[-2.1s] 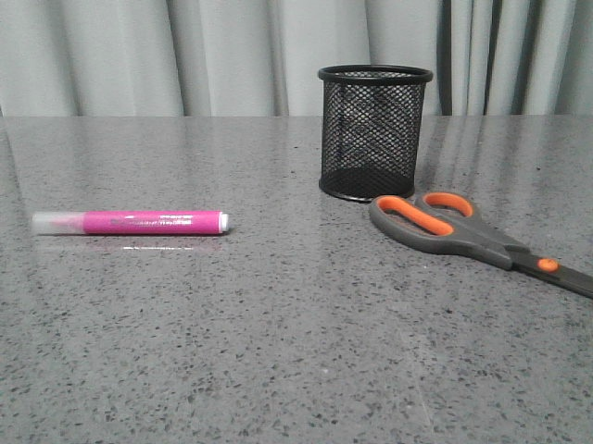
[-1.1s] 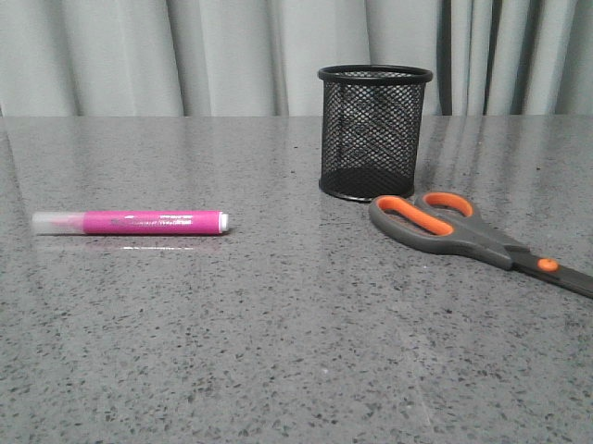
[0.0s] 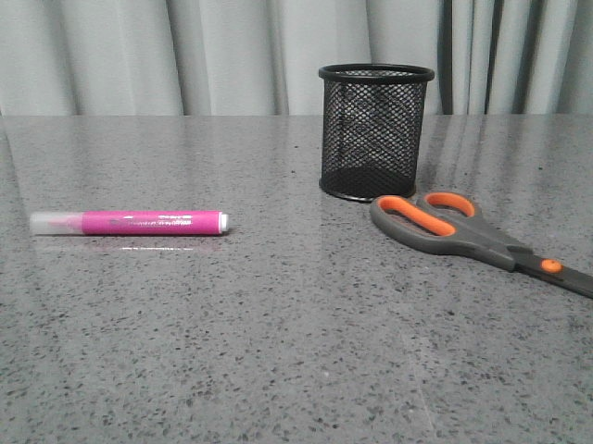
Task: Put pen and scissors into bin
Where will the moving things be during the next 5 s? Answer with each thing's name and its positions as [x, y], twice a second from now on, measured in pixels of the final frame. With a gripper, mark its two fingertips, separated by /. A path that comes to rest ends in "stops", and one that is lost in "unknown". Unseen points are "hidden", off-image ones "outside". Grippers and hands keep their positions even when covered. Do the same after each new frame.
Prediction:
pink pen: [131, 223] [131, 223] [131, 223] [131, 223] [152, 170] [179, 103] [206, 36] [278, 40] [350, 44] [405, 58] [389, 113]
robot's left gripper: outside outside outside [63, 117]/[59, 135] [175, 199]/[158, 228] [179, 227]/[174, 235] [249, 33]/[251, 34] outside outside [442, 24]/[465, 20] outside

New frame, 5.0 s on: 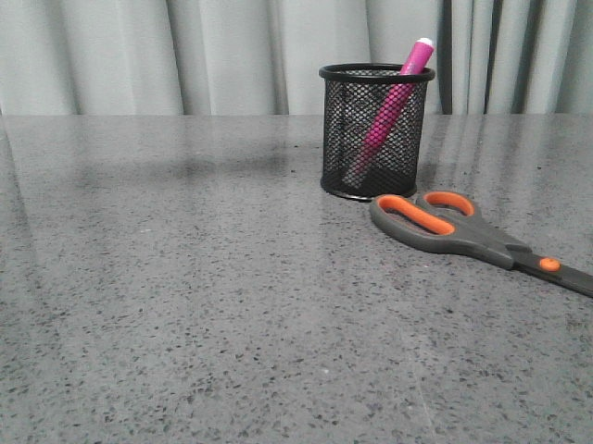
gray and orange scissors: [482, 241] [482, 241] [482, 241] [482, 241] [482, 241] [481, 241] [499, 154] [532, 7] [385, 5] [348, 30] [350, 44]
robot's right gripper: outside outside [520, 107]/[566, 114] [499, 231]/[548, 203] [470, 250]/[518, 222] [457, 270]/[503, 240] [475, 258]/[493, 246] outside outside outside [327, 24]/[349, 24]

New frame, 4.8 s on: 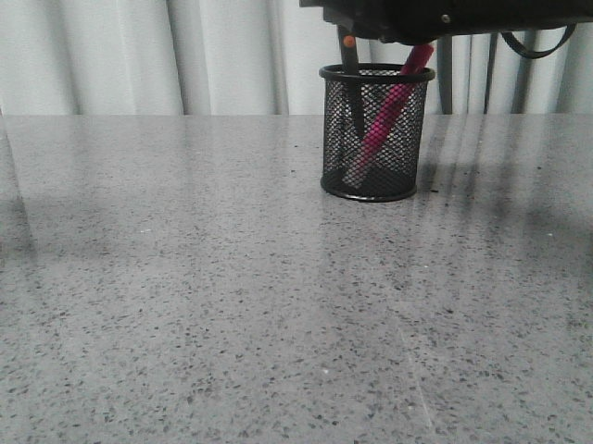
gray and orange scissors: [348, 34] [353, 58] [353, 71] [352, 68] stops
robot's right gripper: [324, 5]/[346, 5] [329, 36]/[351, 35] [324, 36]/[356, 34] outside outside outside stops

